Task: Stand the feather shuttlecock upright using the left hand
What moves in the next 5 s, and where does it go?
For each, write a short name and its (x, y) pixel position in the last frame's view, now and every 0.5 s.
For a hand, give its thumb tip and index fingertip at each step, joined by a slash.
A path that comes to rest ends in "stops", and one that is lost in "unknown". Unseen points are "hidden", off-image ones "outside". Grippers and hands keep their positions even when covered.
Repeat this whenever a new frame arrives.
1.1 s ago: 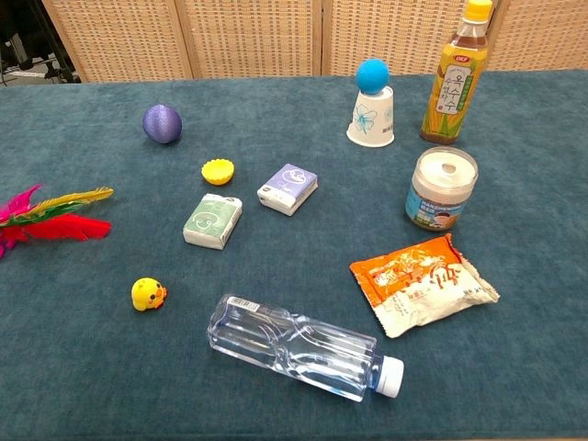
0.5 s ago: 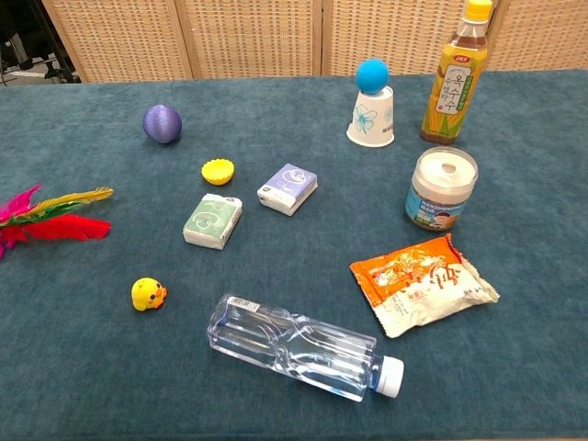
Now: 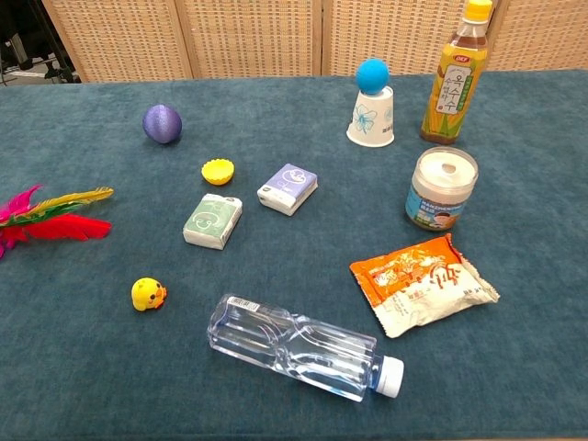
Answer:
colorful feather shuttlecock: (35, 220) (35, 220) (35, 220) (35, 220) (35, 220) (35, 220) (37, 220) (47, 196) (58, 173) (56, 177) (55, 179)
left robot hand: outside outside outside (44, 214)/(70, 174) (60, 225)/(83, 194) (59, 218)/(74, 198) (63, 211)/(71, 199) (50, 167)/(58, 162) (28, 121)/(35, 118) (14, 119)/(22, 116) (12, 120)/(20, 118)

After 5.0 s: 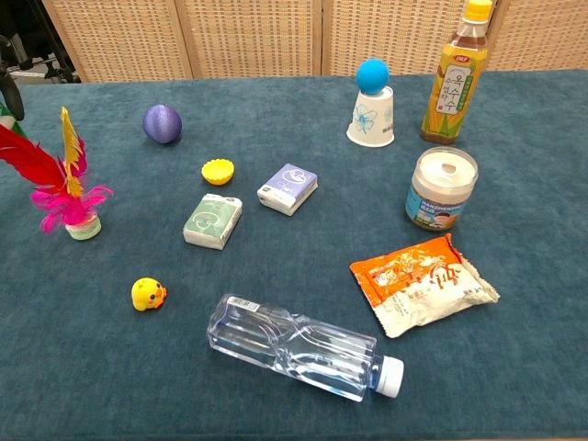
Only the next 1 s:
left robot hand: (12, 120)/(20, 118) (19, 120)/(24, 89) outside

